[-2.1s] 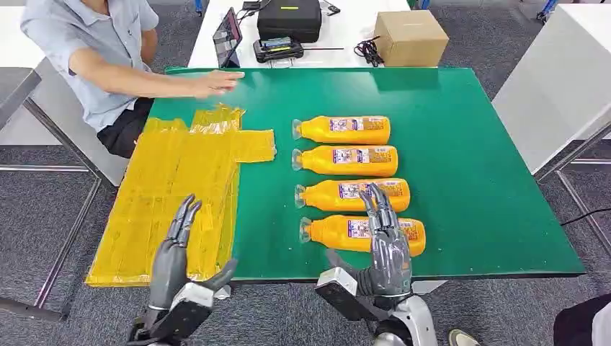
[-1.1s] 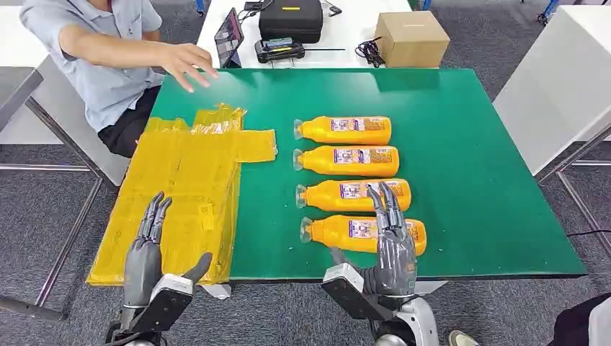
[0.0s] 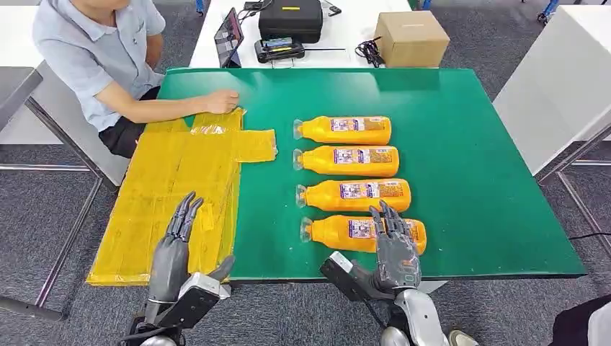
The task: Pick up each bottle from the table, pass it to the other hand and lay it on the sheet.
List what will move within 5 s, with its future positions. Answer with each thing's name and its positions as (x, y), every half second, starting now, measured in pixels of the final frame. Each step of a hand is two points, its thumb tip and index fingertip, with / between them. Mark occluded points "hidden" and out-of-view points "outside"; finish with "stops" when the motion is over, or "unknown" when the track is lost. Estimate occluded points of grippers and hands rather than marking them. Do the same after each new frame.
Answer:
orange detergent bottle: (365, 234) (365, 234) (365, 234) (365, 234) (365, 234) (365, 234) (365, 236) (367, 237) (363, 237) (347, 228) (317, 223)
left robot hand: (231, 257)/(202, 200) (236, 259)/(206, 201) (244, 260)/(218, 202) (249, 262)/(224, 202) (253, 263)/(229, 202) (255, 263)/(234, 202) (260, 261)/(238, 200) (262, 261)/(239, 200) (263, 259)/(233, 197) (256, 257)/(223, 203) (259, 257)/(228, 207)
right robot hand: (346, 260)/(371, 207) (362, 264)/(375, 211) (366, 260)/(374, 206) (370, 259)/(378, 206) (374, 259)/(380, 210) (375, 259)/(380, 211) (378, 259)/(378, 217) (380, 260)/(379, 220) (376, 263)/(381, 221) (368, 262)/(369, 215) (340, 259)/(339, 210)

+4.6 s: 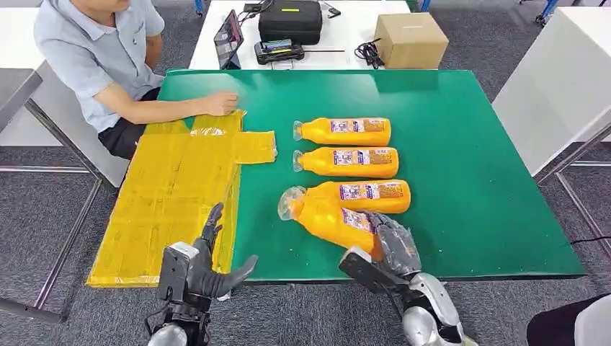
orange detergent bottle: (344, 226) (310, 223) (277, 220) (260, 220) (255, 221) (249, 222) (249, 216) (242, 211) (209, 206) (175, 201) (160, 204)
left robot hand: (255, 257)/(221, 205) (260, 258)/(230, 208) (266, 258)/(239, 211) (268, 253)/(243, 211) (267, 243)/(244, 209) (266, 234)/(244, 207) (269, 232)/(239, 205) (264, 228)/(231, 201) (231, 222)/(209, 190) (198, 216)/(188, 180) (180, 217)/(181, 181)
right robot hand: (366, 262)/(366, 213) (334, 259)/(332, 209) (302, 256)/(298, 204) (284, 254)/(281, 202) (275, 254)/(275, 201) (266, 254)/(269, 200) (265, 256)/(273, 203) (265, 259)/(278, 206) (268, 263)/(281, 206) (271, 266)/(285, 205) (269, 271)/(282, 206)

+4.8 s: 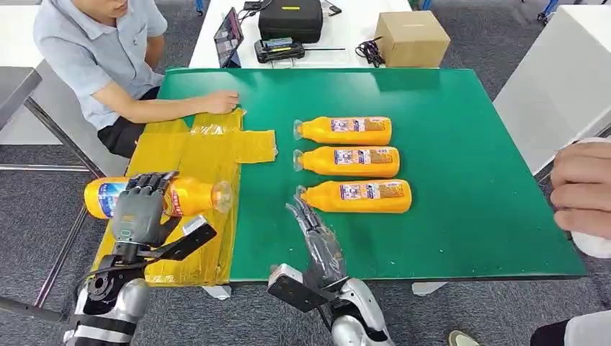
orange detergent bottle: (156, 198) (167, 213) (171, 217) (174, 212) stops
orange detergent bottle: (355, 196) (355, 196) (355, 196) (355, 196) (355, 196) (355, 196) (355, 196) (357, 196) (361, 212) (359, 227) (358, 227)
left robot hand: (179, 212)/(176, 173) (183, 223)/(189, 193) (187, 227)/(194, 194) (192, 224)/(199, 188) (202, 223)/(207, 186) (214, 230)/(219, 187) (227, 236)/(231, 189) (243, 235)/(230, 183) (244, 245)/(199, 184) (214, 248)/(155, 190) (205, 248)/(151, 192)
right robot hand: (273, 269)/(287, 205) (263, 274)/(275, 209) (259, 277)/(269, 211) (258, 277)/(268, 211) (259, 278)/(269, 211) (261, 280)/(271, 213) (262, 281)/(272, 215) (277, 270)/(294, 207) (317, 258)/(344, 204) (356, 248)/(378, 204) (368, 266)/(384, 215)
human hand (seated man's right hand) on the left: (235, 94)/(240, 99) (236, 94)/(240, 99) (236, 94)/(241, 100) (238, 95)/(243, 101) (240, 95)/(245, 101) (240, 92)/(245, 99) (240, 90)/(246, 97) (278, 139)/(284, 151) (316, 204)/(314, 220) (314, 215)/(316, 231) (296, 200)/(293, 221)
human hand (bystander's) on the right: (557, 219)/(552, 198) (557, 207)/(552, 187) (555, 207)/(548, 187) (558, 200)/(551, 181) (562, 191)/(558, 171) outside outside outside outside outside outside

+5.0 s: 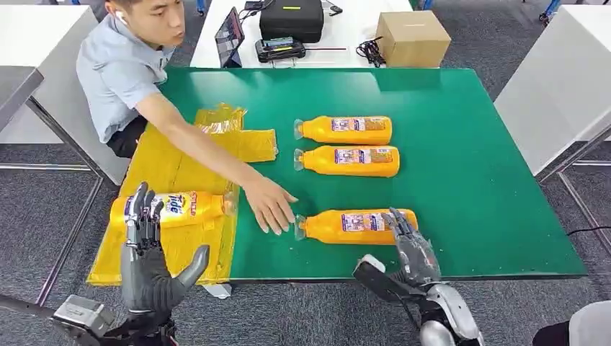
orange detergent bottle: (174, 208) (181, 176) (188, 130) (191, 107) stops
left robot hand: (205, 248)/(151, 192) (209, 246)/(156, 193) (212, 246)/(163, 194) (217, 248)/(170, 195) (222, 250)/(177, 195) (233, 258)/(192, 204) (240, 262)/(203, 205) (248, 261)/(212, 203) (255, 259)/(221, 201) (259, 258)/(226, 201) (260, 254)/(228, 203)
right robot hand: (368, 266)/(384, 215) (370, 245)/(368, 190) (378, 236)/(369, 182) (383, 239)/(375, 185) (380, 243)/(377, 189) (383, 246)/(382, 196) (382, 246)/(381, 198) (377, 246)/(373, 198) (377, 244)/(371, 202) (383, 243)/(378, 204) (376, 244)/(373, 204)
human hand (seated man's right hand) on the left: (296, 200)/(293, 221) (228, 165)/(225, 184) (203, 118)/(203, 132) outside outside outside outside outside outside outside outside
middle human hand (seated man's left hand): outside outside outside outside (174, 30)/(183, 30) (174, 40)/(184, 44) (178, 57)/(187, 62) (179, 60)/(189, 65) stops

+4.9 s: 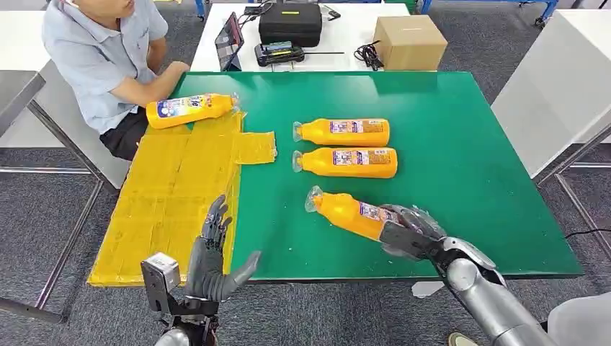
orange detergent bottle: (364, 219) (323, 204) (285, 201) (261, 211) (252, 213) (247, 218) (245, 217) (247, 214) (248, 210) (239, 207) (194, 201)
left robot hand: (258, 253)/(225, 201) (268, 255)/(240, 210) (276, 252)/(251, 212) (275, 243)/(251, 208) (269, 235)/(244, 206) (264, 232)/(239, 205) (260, 229)/(235, 203) (263, 229)/(235, 201) (262, 227)/(236, 193) (253, 226)/(235, 182) (214, 217)/(210, 176)
right robot hand: (384, 247)/(381, 206) (343, 236)/(343, 193) (307, 236)/(307, 190) (285, 247)/(282, 199) (275, 251)/(273, 203) (269, 257)/(269, 208) (265, 258)/(265, 205) (264, 265)/(261, 199) (267, 265)/(272, 204) (278, 264)/(292, 207) (287, 262)/(296, 201)

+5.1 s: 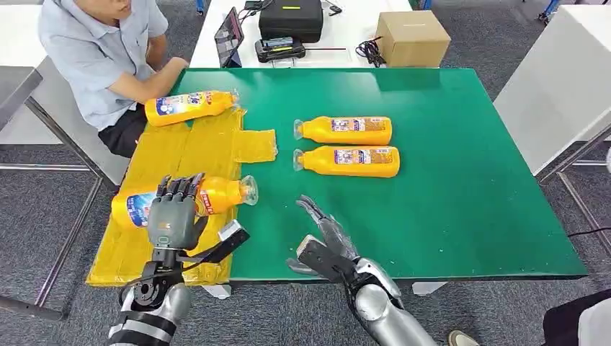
orange detergent bottle: (183, 201) (170, 210) (184, 218) (186, 211) (186, 209) (185, 209) (185, 209) (185, 209) (185, 209) (185, 169) (184, 139)
orange detergent bottle: (348, 161) (348, 161) (348, 161) (348, 161) (348, 161) (348, 161) (348, 161) (359, 205) (364, 226) stops
left robot hand: (204, 216)/(202, 175) (188, 224)/(191, 187) (199, 230)/(205, 190) (203, 230)/(208, 187) (224, 227)/(220, 181) (251, 227)/(231, 176) (253, 240)/(209, 184) (255, 247)/(204, 190) (258, 256)/(211, 193) (261, 259)/(221, 197) (263, 260)/(226, 200)
right robot hand: (287, 262)/(297, 202) (289, 263)/(300, 202) (288, 266)/(299, 205) (288, 266)/(298, 205) (289, 265)/(302, 203) (298, 261)/(317, 199) (330, 248)/(369, 195) (348, 247)/(401, 197) (348, 256)/(385, 199) (365, 258)/(392, 198) (379, 258)/(401, 196)
human hand (seated man's right hand) on the left: outside outside outside outside outside outside (316, 149)/(312, 166) (328, 202)/(315, 216) (314, 207)/(305, 222) (249, 161)/(243, 178) (204, 129)/(200, 145)

